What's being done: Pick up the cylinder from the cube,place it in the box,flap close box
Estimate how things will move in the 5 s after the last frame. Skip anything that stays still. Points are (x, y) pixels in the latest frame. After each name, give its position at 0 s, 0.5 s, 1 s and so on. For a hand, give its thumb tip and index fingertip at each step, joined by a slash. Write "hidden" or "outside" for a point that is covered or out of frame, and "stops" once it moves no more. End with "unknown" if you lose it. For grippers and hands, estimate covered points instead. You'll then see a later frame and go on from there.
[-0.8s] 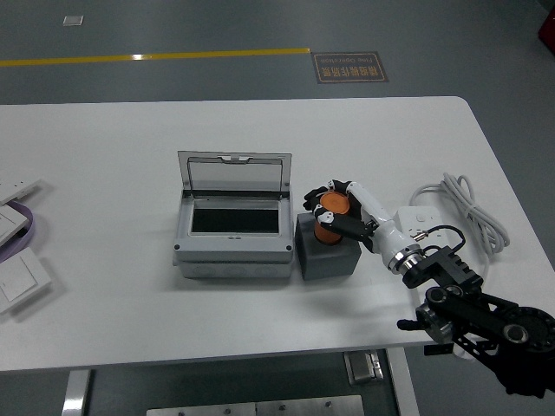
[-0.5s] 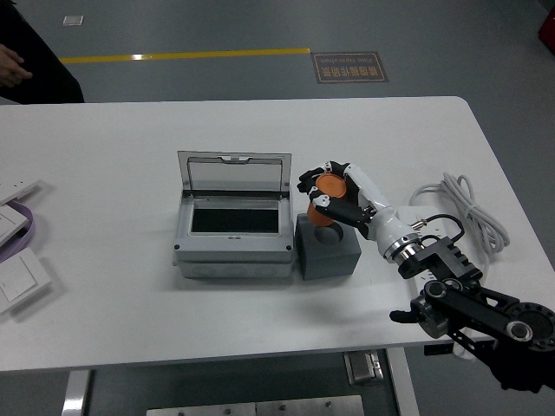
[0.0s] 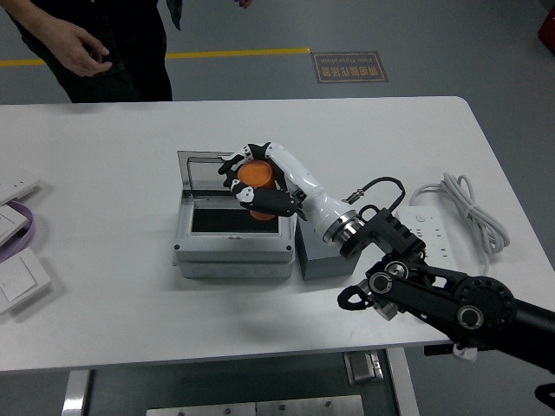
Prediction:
orange cylinder: (259, 190) (218, 219) (228, 217) (238, 221) (231, 228) stops
gray box with clear hinged lid: (234, 217) (234, 217) (236, 218) (237, 219) (237, 219) (237, 221) (237, 221) (237, 227) stops
black and white robot hand: (232, 182)/(219, 172) (177, 224)/(168, 221) (195, 226)/(183, 213) (209, 227)/(196, 205) (195, 237)/(186, 185) (182, 177)/(184, 123) (221, 165)/(227, 133) (226, 188)/(226, 160) (226, 221)/(225, 198) (288, 144)/(289, 121) (372, 74)/(375, 59)
human hand on the left: (108, 53)/(111, 65) (170, 128)/(166, 163) (194, 142)/(173, 186) (214, 152)/(179, 205) (214, 147)/(179, 205) (213, 145)/(179, 205) (213, 145)/(179, 205) (212, 146)/(179, 205) (195, 135)/(164, 185) (106, 112)/(90, 137) outside
human hand on the right: (237, 1)/(245, 7) (273, 101)/(284, 119) (267, 130)/(289, 163) (261, 153)/(294, 198) (263, 153)/(293, 196) (265, 153)/(294, 199) (265, 153)/(294, 199) (268, 152)/(295, 195) (277, 159)/(317, 183) outside outside

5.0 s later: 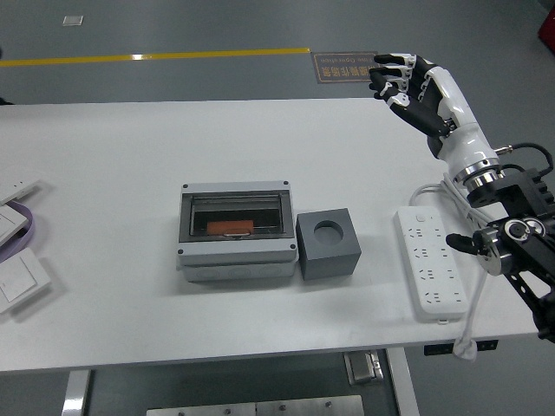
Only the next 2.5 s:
black and white robot hand: (372, 74)/(375, 59) (434, 85)/(435, 78) (438, 86)/(440, 80) (440, 86)/(441, 81) (438, 87)/(439, 81) (434, 88)/(434, 84)

